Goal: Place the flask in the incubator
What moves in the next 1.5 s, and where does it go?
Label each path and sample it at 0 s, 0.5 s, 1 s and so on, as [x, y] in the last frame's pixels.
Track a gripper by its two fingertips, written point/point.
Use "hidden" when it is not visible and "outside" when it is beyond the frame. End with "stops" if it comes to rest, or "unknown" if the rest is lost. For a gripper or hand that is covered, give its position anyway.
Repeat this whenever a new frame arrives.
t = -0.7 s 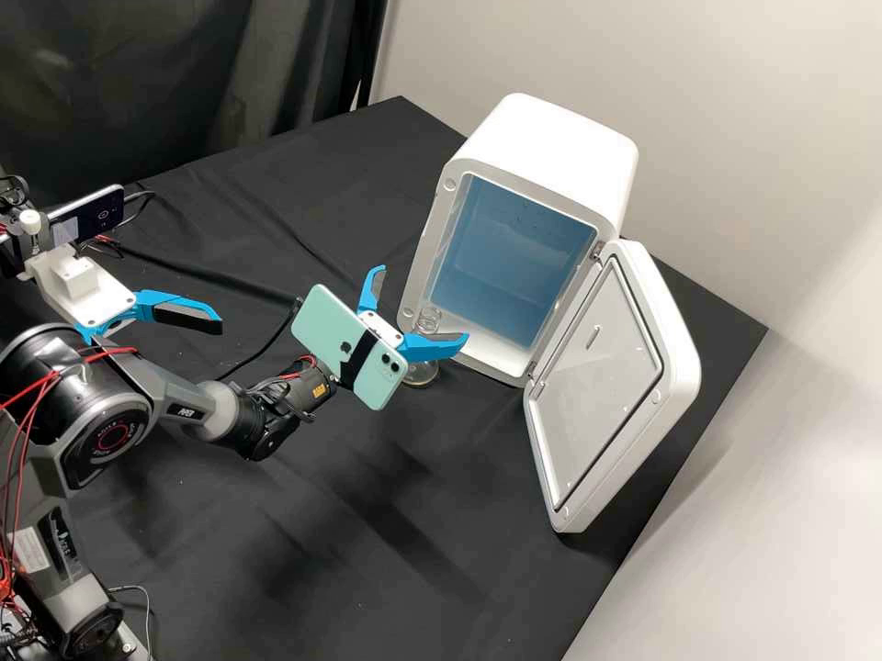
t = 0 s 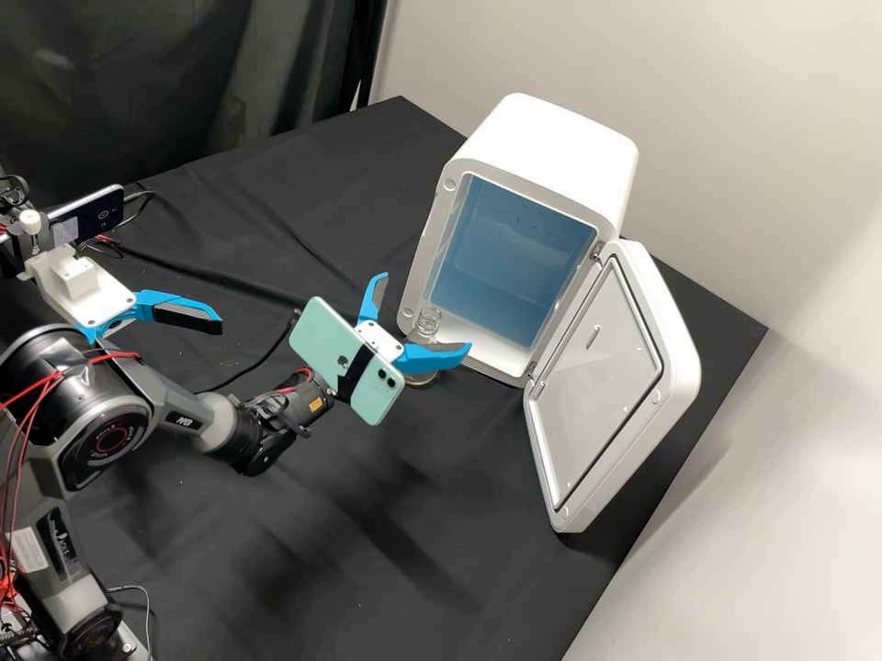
left gripper: [222, 328]/[130, 391] [222, 328]/[130, 391] [227, 330]/[136, 395] [236, 337]/[148, 405]
right gripper: [387, 274]/[471, 346] [383, 289]/[467, 360] [378, 294]/[461, 365] [375, 293]/[458, 363]

